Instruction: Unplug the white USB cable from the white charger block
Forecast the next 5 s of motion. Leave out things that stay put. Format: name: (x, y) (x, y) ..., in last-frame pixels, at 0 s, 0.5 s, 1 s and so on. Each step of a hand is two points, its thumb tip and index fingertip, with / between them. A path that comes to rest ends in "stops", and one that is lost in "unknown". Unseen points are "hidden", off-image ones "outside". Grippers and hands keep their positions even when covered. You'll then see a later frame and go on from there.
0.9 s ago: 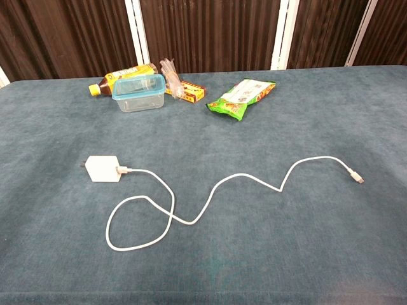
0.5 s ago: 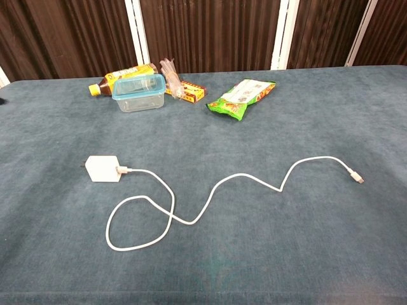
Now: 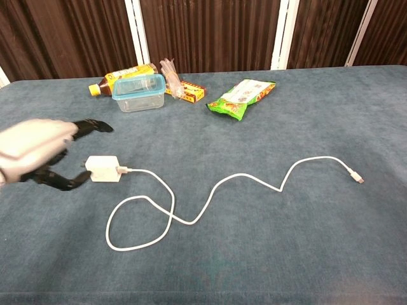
white charger block: (103, 168) (103, 168) (105, 166) (115, 160) (127, 153) (128, 148) (133, 149) (137, 149) (138, 148) (138, 147) (137, 144)
white USB cable: (209, 198) (209, 198) (209, 197) (210, 196) (212, 195) (213, 194) (216, 194) (218, 193) (219, 193) stops
left robot hand: (90, 172)/(113, 130) (101, 176)/(117, 146) (110, 175)/(119, 154) (121, 168)/(127, 149) (134, 162)/(140, 142) (135, 157)/(142, 137) (140, 157)/(148, 137) (145, 158)/(153, 137) (146, 157)/(154, 136) (147, 155)/(155, 134) (146, 153)/(154, 132)
right robot hand: outside outside outside outside (306, 178)/(282, 127) (203, 158)/(199, 131) (170, 148)/(173, 132) (163, 151)/(166, 138) (159, 152)/(164, 142) (158, 150)/(165, 142) (158, 148)/(165, 140)

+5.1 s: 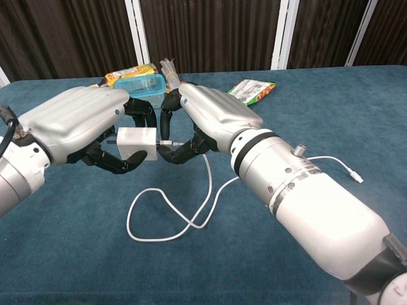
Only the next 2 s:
white charger block: (137, 144) (138, 138) (117, 136) (113, 158) (120, 163)
white USB cable: (220, 191) (221, 189) (247, 182) (258, 181) (257, 181)
left robot hand: (146, 152)/(154, 132) (147, 147)/(155, 126) (124, 144)/(130, 126) (118, 163)/(126, 146) (120, 165)/(135, 142)
right robot hand: (158, 147)/(165, 140) (172, 139)/(179, 133) (236, 139)/(242, 133) (263, 152)/(252, 136) (262, 152)/(246, 112)

